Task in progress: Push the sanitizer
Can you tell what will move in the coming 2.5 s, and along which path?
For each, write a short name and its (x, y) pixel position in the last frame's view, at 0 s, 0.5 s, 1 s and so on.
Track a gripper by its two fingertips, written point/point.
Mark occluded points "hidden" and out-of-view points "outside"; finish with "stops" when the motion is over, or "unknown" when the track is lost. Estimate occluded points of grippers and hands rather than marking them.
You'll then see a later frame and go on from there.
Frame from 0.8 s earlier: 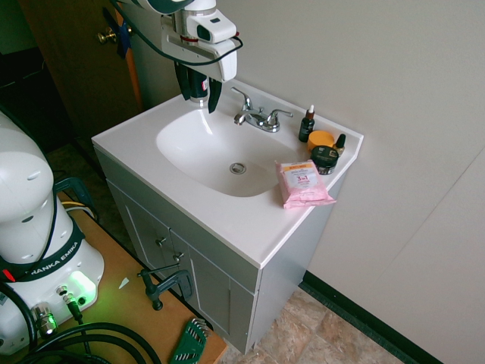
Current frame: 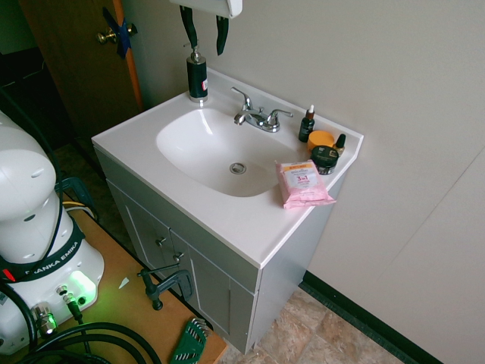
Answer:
gripper: (222, 50)/(198, 42) (218, 30)/(195, 25) (204, 24)/(191, 21) (199, 28)/(197, 28) (199, 35)/(199, 35) (195, 36)/(195, 36)

